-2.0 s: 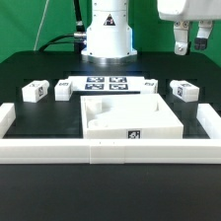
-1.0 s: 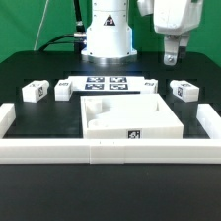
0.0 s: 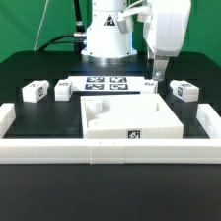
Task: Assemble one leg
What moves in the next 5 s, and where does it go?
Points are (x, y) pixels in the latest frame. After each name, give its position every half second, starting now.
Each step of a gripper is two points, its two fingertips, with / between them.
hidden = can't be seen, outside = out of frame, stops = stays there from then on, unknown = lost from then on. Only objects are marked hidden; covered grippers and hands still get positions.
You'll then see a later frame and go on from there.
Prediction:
white square tabletop: (128, 116) (128, 116) (128, 116) (128, 116) (128, 116) (128, 118) (129, 119) (143, 122) (163, 124) (166, 124) (166, 124)
gripper: (158, 79)/(152, 70) (153, 83)/(146, 73) (137, 89)/(129, 78) (127, 107)/(122, 95) (127, 108)/(122, 96) (125, 102)/(124, 101) (125, 102)/(124, 101) (138, 104)/(138, 103) (159, 106)/(159, 105) (159, 106)/(159, 105) (161, 112)/(157, 99)

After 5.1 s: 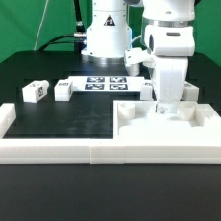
gripper: (161, 113)/(157, 99) (161, 113)/(157, 99) (166, 85)/(163, 75) (167, 80)/(168, 70) (164, 80)/(184, 74) (170, 78)/(198, 75) (168, 77)/(194, 73) (171, 79)/(196, 74) (173, 84)/(197, 80) (171, 90)/(194, 86) (176, 90)/(190, 88)

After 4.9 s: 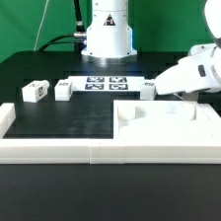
white table leg with markers: (185, 90) (185, 90) (183, 81) (184, 65) (186, 66) (187, 61) (186, 56) (189, 58) (198, 68) (201, 80) (201, 87)
gripper: (176, 90)/(190, 88) (178, 90)/(188, 88) (177, 82)/(187, 80) (176, 64)/(187, 62) (178, 67)/(189, 65) (180, 62)/(191, 61) (177, 58)/(190, 56) (180, 59)/(193, 57) (190, 77)/(205, 75) (189, 80)/(203, 78) (193, 89)/(208, 87)

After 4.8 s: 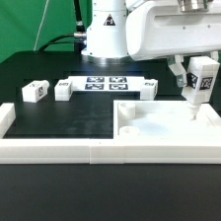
white table leg with markers: (200, 84) (203, 92) (205, 101) (207, 105) (206, 107) (206, 108) stops
gripper: (190, 85)/(205, 83) (194, 97)/(209, 95) (195, 103)/(210, 100) (199, 107)/(214, 104) (195, 110)/(209, 107) (187, 111)/(215, 106) (184, 111)/(218, 106) (184, 98)/(218, 94) (186, 94)/(219, 89) (191, 96)/outside (192, 96)/outside

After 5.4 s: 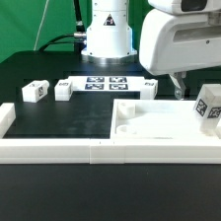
white table leg with markers: (208, 109) (207, 109) (207, 109) (205, 109) (204, 109) (204, 108) (204, 108) (201, 108) (202, 108) stops
gripper: (187, 97)/outside (197, 96)/(219, 91) (200, 95)/(217, 92) (200, 93)/(219, 93) (198, 92)/(217, 95) (201, 91)/(215, 96) (208, 90)/(216, 96) (197, 89)/outside (188, 93)/outside (186, 97)/outside (194, 97)/outside

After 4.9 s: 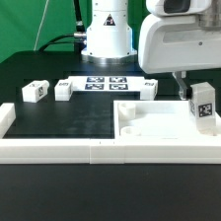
white table leg with markers: (202, 108) (207, 108) stops
gripper: (189, 97)/outside (199, 97)/(219, 95) (198, 95)/(219, 97) (198, 94)/(214, 99) (199, 94)/(208, 100) (195, 90)/(216, 104) (189, 92)/outside (186, 95)/outside (187, 97)/outside (199, 97)/(219, 97) (198, 96)/(218, 98)

